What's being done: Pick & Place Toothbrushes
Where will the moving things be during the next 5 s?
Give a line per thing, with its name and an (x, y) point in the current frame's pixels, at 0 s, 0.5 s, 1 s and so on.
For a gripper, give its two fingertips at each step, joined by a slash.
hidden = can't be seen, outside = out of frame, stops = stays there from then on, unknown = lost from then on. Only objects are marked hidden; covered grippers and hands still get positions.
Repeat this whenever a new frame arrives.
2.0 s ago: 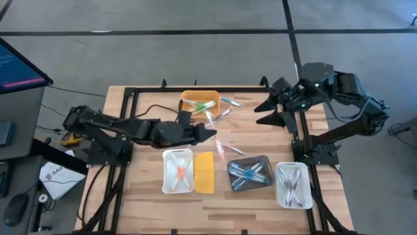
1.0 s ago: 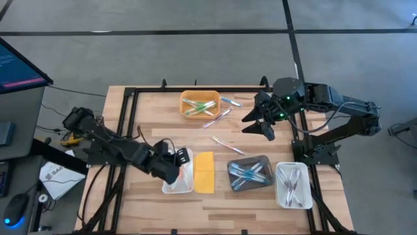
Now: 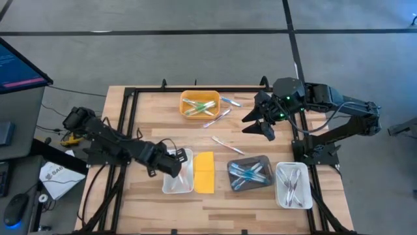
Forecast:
orange wrapped toothbrush: (228, 146) (228, 146) (228, 146) (228, 146) (228, 146) (228, 146) (229, 146) (229, 146) (231, 146) (230, 133) (221, 110)
robot's left gripper: (176, 164)/(176, 164) (172, 168)/(175, 167) (175, 169)/(181, 166) (183, 144)/(187, 142) (177, 116)/(181, 116) (179, 119)/(183, 120) (181, 124)/(185, 126) (182, 124)/(185, 126) (182, 122)/(185, 125) (182, 122)/(185, 125) (186, 119)/(189, 121)
robot's right gripper: (243, 131)/(243, 122) (243, 131)/(243, 122) (241, 133)/(240, 123) (239, 129)/(238, 117) (232, 133)/(234, 123) (226, 143)/(229, 133) (223, 142)/(225, 133) (229, 148)/(231, 139) (230, 147)/(231, 145) (230, 137)/(231, 137) (218, 111)/(218, 111)

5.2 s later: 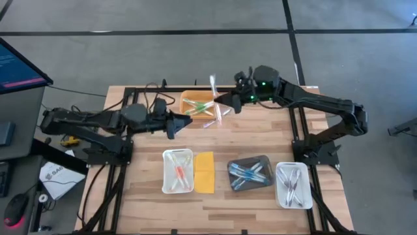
orange wrapped toothbrush: (216, 100) (214, 99) (212, 97) (212, 97) (212, 94) (211, 90) (210, 87) (208, 86) (207, 86) (199, 88) (186, 104)
robot's left gripper: (190, 116)/(192, 119) (203, 105)/(204, 108) (214, 107)/(214, 109) (212, 100)/(213, 102) (213, 99)/(213, 101) (212, 94)/(212, 96) (211, 91)/(211, 92) (211, 91)/(211, 93) (211, 94)/(211, 94) (207, 95)/(207, 95) (187, 104)/(187, 104)
robot's right gripper: (215, 101)/(215, 101) (210, 100)/(210, 100) (210, 96)/(210, 96) (210, 95)/(210, 95) (210, 92)/(210, 92) (211, 88)/(211, 88) (207, 86)/(207, 86) (206, 83)/(206, 83) (205, 84)/(206, 83) (207, 82)/(207, 81) (214, 74)/(214, 74)

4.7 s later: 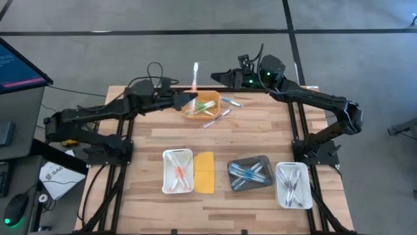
orange wrapped toothbrush: (194, 89) (181, 114) (186, 140) (185, 154) (182, 166) (180, 172) stops
robot's left gripper: (199, 94)/(199, 94) (184, 118)/(184, 118) (191, 149)/(191, 149) (186, 160)/(187, 160) (180, 171)/(181, 171) (178, 176)/(179, 176) (175, 178)/(179, 180) (179, 170)/(183, 171) (180, 154)/(184, 155) (178, 131)/(181, 132) (175, 126)/(178, 127)
robot's right gripper: (211, 77)/(211, 76) (214, 78)/(213, 78) (229, 112)/(227, 107) (259, 120)/(256, 111) (267, 118)/(264, 109) (265, 119)/(263, 109) (264, 119)/(262, 109) (262, 120)/(260, 110) (254, 118)/(254, 107) (236, 100)/(242, 93) (229, 114)/(231, 103)

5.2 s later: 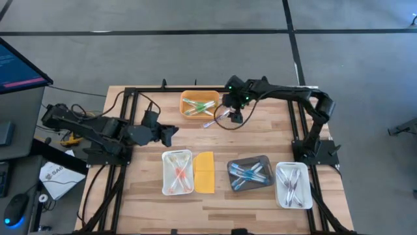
purple wrapped toothbrush: (218, 118) (218, 118) (218, 118) (217, 119) (217, 119) (216, 129) (209, 113) (203, 91) (201, 81) (199, 84) (197, 87)
robot's left gripper: (175, 126)/(178, 128) (175, 127)/(179, 129) (176, 128)/(179, 130) (176, 128)/(179, 131) (176, 128)/(179, 130) (177, 128)/(180, 130) (178, 127)/(181, 130) (184, 118)/(187, 120) (190, 92)/(189, 93) (197, 86)/(196, 86) (195, 79)/(194, 79)
robot's right gripper: (228, 117)/(228, 106) (226, 116)/(225, 105) (228, 114)/(228, 104) (227, 120)/(227, 111) (229, 122)/(229, 116) (229, 131)/(229, 129) (222, 127)/(222, 126) (209, 109)/(209, 109) (206, 101)/(206, 101) (202, 105)/(202, 105) (202, 106)/(202, 106)

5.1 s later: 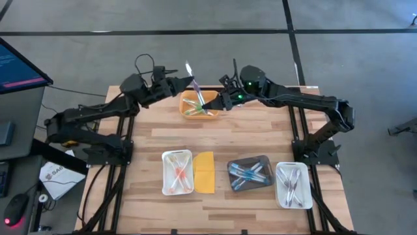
purple wrapped toothbrush: (197, 88) (197, 88) (198, 91) (200, 98) (202, 99) (202, 99) (204, 101) (232, 111) (262, 130) (279, 155) (286, 177)
robot's left gripper: (195, 77)/(194, 77) (199, 80)/(198, 80) (200, 84)/(199, 84) (202, 91)/(202, 91) (204, 91)/(204, 91) (204, 91)/(204, 91) (204, 96)/(202, 97) (190, 98)/(185, 99) (196, 112)/(194, 114) (197, 126)/(193, 127) (195, 136)/(190, 138)
robot's right gripper: (202, 107)/(202, 107) (203, 105)/(203, 105) (203, 102)/(203, 102) (203, 98)/(202, 97) (200, 96)/(199, 96) (199, 101)/(199, 100) (200, 103)/(200, 103) (225, 109)/(225, 108) (266, 130)/(266, 130) (277, 155)/(278, 155) (292, 181)/(292, 181)

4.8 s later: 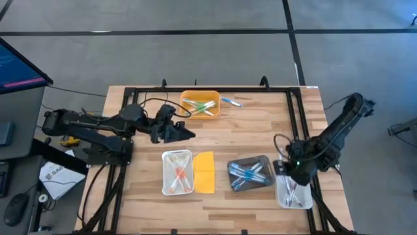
purple wrapped toothbrush: (283, 172) (289, 183) (290, 183) (291, 185) stops
robot's left gripper: (195, 135)/(190, 137) (195, 138)/(189, 139) (197, 129)/(193, 130) (197, 130)/(193, 131) (197, 130)/(193, 132) (197, 126)/(194, 127) (197, 115)/(193, 116) (195, 111)/(192, 112) stops
robot's right gripper: (282, 172)/(283, 172) (298, 182)/(299, 182) (294, 182)/(294, 182) (291, 185)/(292, 184) (291, 188)/(298, 181) (282, 159)/(288, 154) (258, 137)/(263, 133) (239, 119)/(244, 115) (232, 107)/(237, 103) (230, 107)/(234, 102) (234, 103)/(238, 99)

